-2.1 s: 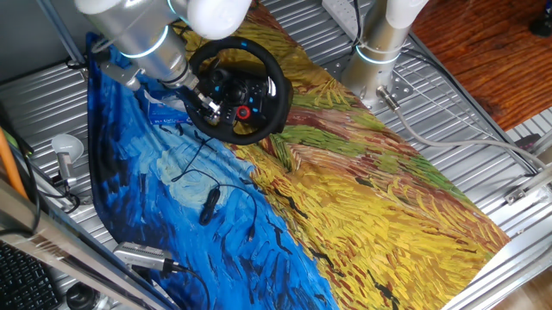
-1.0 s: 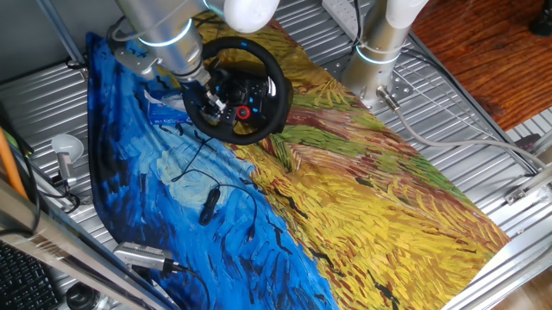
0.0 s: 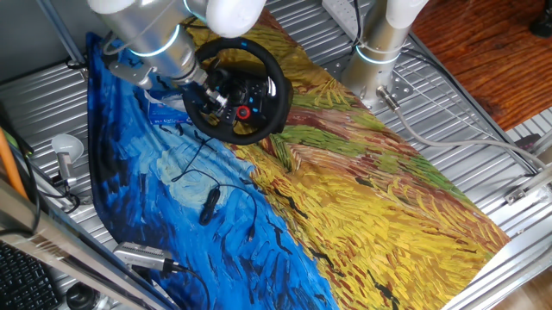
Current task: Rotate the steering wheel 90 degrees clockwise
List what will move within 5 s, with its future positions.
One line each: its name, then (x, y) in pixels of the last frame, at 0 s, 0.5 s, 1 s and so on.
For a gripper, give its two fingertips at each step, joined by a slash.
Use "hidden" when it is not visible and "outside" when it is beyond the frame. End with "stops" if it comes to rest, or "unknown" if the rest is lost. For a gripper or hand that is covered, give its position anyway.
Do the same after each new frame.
gripper: (218, 113)/(218, 113) (236, 99)/(236, 99) (255, 89)/(255, 89) (263, 90)/(263, 90) stops

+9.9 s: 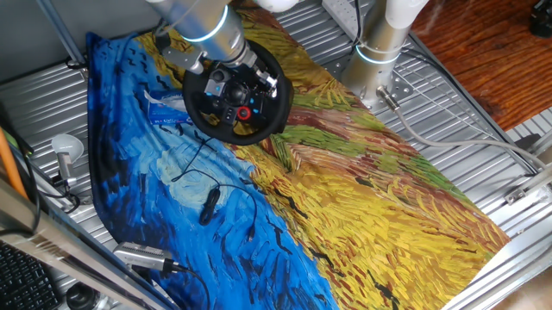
gripper: (270, 92)/(270, 92) (265, 95)/(265, 95) (264, 90)/(264, 90) (265, 77)/(265, 77) (266, 68)/(266, 68) (268, 67)/(264, 67) (272, 64)/(258, 66) (277, 61)/(251, 67) (276, 64)/(253, 69) stops

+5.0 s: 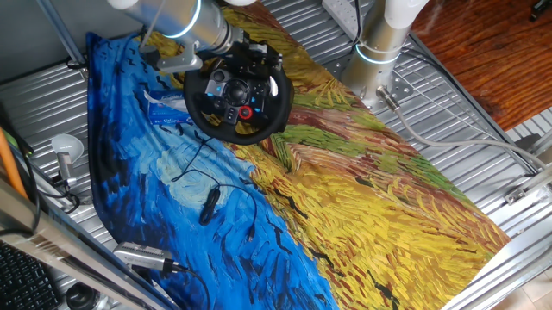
gripper: (276, 66)/(256, 70) (275, 67)/(255, 70) (276, 67)/(256, 70) (276, 67)/(256, 70) (282, 67)/(255, 70) (283, 69)/(255, 73) (283, 67)/(249, 71) (277, 60)/(249, 62) (278, 66)/(250, 64) (276, 74)/(259, 68) (269, 73)/(267, 73)

